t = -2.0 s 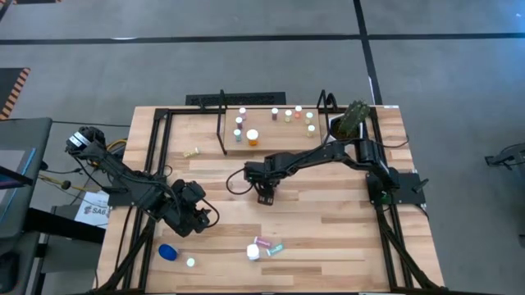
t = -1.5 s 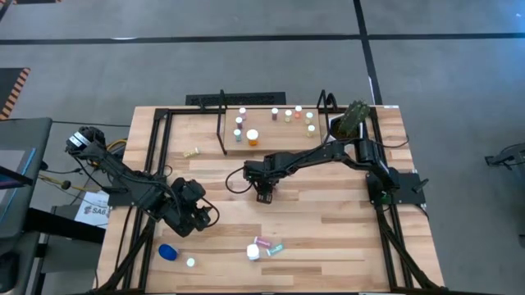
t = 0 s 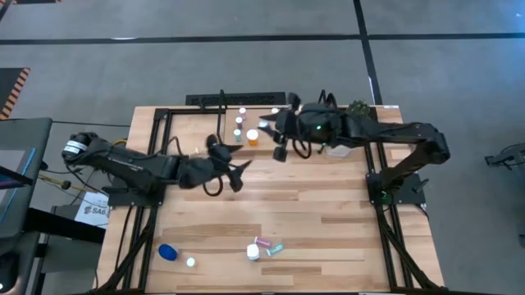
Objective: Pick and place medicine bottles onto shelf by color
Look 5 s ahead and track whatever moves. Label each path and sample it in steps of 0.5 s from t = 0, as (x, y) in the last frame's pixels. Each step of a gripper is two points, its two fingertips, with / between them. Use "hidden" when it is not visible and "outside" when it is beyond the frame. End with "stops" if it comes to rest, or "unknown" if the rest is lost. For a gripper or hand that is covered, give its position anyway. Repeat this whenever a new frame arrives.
magenta bottle with white cap: (263, 127) (266, 123) (265, 128) (263, 134) (266, 136) (269, 142) (270, 158) (269, 160) (269, 163) (273, 158) (276, 154)
robot's left gripper: (243, 146)/(251, 159) (259, 132)/(263, 148) (263, 124)/(269, 139) (270, 129)/(274, 141) (272, 136)/(273, 140) (271, 142)/(272, 146) (271, 160)/(271, 165) (271, 167)/(271, 172) (271, 166)/(271, 170) (270, 160)/(271, 165) (267, 160)/(269, 172)
robot's right gripper: (258, 128)/(261, 119) (261, 127)/(263, 118) (260, 130)/(262, 121) (259, 138)/(260, 128) (259, 138)/(260, 129) (276, 145)/(279, 130) (274, 166)/(275, 152) (270, 169)/(271, 155) (270, 166)/(271, 158) (272, 162)/(273, 155) (285, 141)/(288, 135)

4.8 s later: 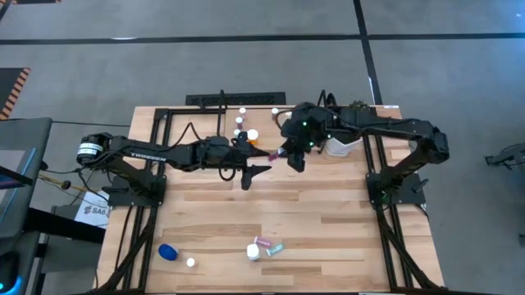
robot's left gripper: (270, 156)/(271, 168) (262, 162)/(265, 173) (261, 162)/(264, 173) (259, 163)/(263, 174) (259, 162)/(262, 173) (259, 162)/(262, 173) (259, 162)/(262, 173) (259, 162)/(262, 173) (259, 162)/(262, 173) (244, 165)/(248, 176) (217, 182)/(221, 192)
robot's right gripper: (279, 153)/(281, 147) (291, 129)/(295, 124) (294, 131)/(298, 126) (297, 130)/(301, 125) (300, 124)/(304, 119) (298, 124)/(301, 119) (297, 124)/(300, 119) (298, 126)/(300, 120) (297, 124)/(302, 114) (302, 119)/(307, 110) (301, 129)/(306, 119)

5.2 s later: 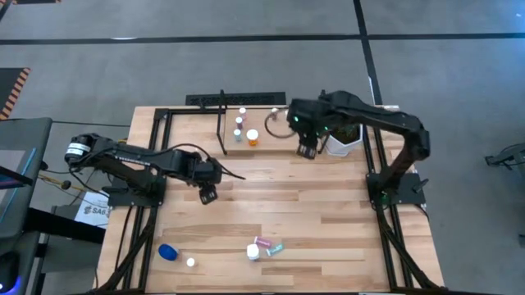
yellow bottle with white cap: (191, 152) hidden hidden hidden hidden hidden hidden (217, 166) (224, 173) (232, 186) (236, 199)
robot's left gripper: (208, 176)/(213, 187) (188, 155)/(193, 165) (180, 148)/(187, 156) (187, 146)/(195, 152) (186, 150)/(195, 155) (188, 153)/(195, 157) (195, 159)/(198, 160) (210, 163)/(213, 165) (232, 176)/(232, 179) (236, 189)/(235, 194) (240, 202)/(238, 207)
robot's right gripper: (303, 142)/(307, 131) (313, 156)/(317, 146) (314, 155)/(318, 144) (314, 155)/(318, 145) (314, 154)/(318, 144) (314, 154)/(318, 144) (314, 154)/(318, 144) (315, 154)/(318, 144) (281, 164)/(280, 153) (256, 184)/(253, 170) (246, 202)/(240, 187)

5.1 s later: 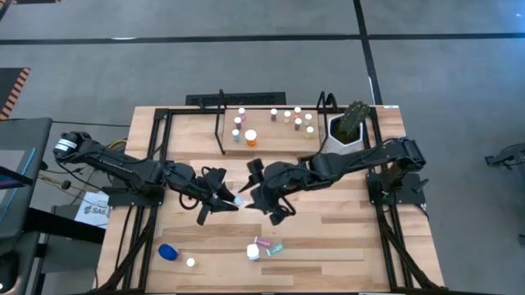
yellow bottle with white cap: (237, 202) (236, 204) (236, 206) (235, 208) (236, 209) (245, 198) (255, 185) (266, 168) (266, 128) hidden hidden
robot's left gripper: (240, 203)/(239, 208) (240, 204)/(239, 209) (240, 207)/(238, 212) (240, 208)/(237, 213) (240, 209)/(237, 215) (241, 206)/(238, 212) (244, 198)/(240, 208) (247, 169)/(247, 183) (241, 177)/(243, 190) stops
robot's right gripper: (246, 207)/(240, 192) (241, 214)/(234, 199) (241, 219)/(233, 204) (239, 219)/(231, 203) (239, 220)/(231, 205) (237, 215)/(232, 206) (239, 206)/(236, 197) (263, 173)/(262, 166) (262, 134)/(263, 127) (254, 116)/(259, 111) (253, 117)/(257, 113)

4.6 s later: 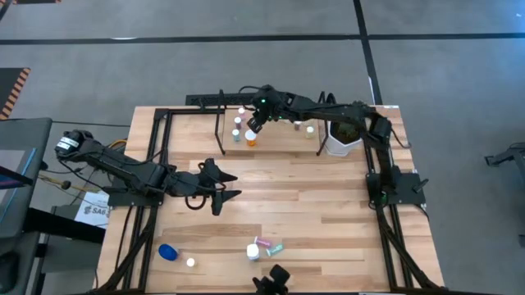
robot's left gripper: (238, 178)/(242, 191) (238, 178)/(242, 190) (238, 178)/(241, 190) (238, 178)/(241, 190) (238, 180)/(241, 192) (235, 182)/(238, 194) (229, 191)/(232, 204) (229, 198)/(231, 211) (227, 212)/(227, 225) stops
robot's right gripper: (253, 115)/(257, 111) (252, 117)/(257, 113) (253, 118)/(257, 114) (251, 120)/(258, 113) (252, 121)/(258, 110) (275, 163)/(277, 149) (295, 212)/(292, 198) (285, 251)/(279, 237) (277, 258)/(271, 244) (281, 256)/(276, 243) (279, 249)/(276, 240)

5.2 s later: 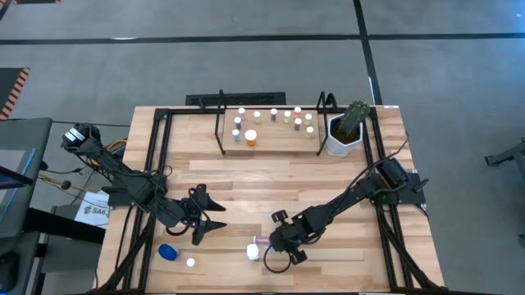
teal bottle with white cap: (276, 247) (281, 214) (269, 178) (247, 139) (241, 149) (236, 159) (237, 166) (242, 170) (243, 181) (243, 181) (248, 177)
robot's left gripper: (226, 211)/(227, 224) (233, 196)/(235, 210) (241, 170)/(244, 186) (235, 144)/(241, 161) (237, 147)/(239, 166) (241, 157)/(241, 170) (242, 161)/(242, 166) (248, 169)/(248, 174) (247, 181)/(247, 185) stops
robot's right gripper: (280, 245)/(278, 239) (293, 226)/(290, 220) (267, 165)/(267, 158) (250, 146)/(250, 137) (242, 163)/(241, 155) (236, 168)/(235, 159) (236, 169)/(235, 160) (255, 184)/(252, 167) (247, 189)/(244, 172) (240, 190)/(238, 175) (240, 186)/(239, 179)

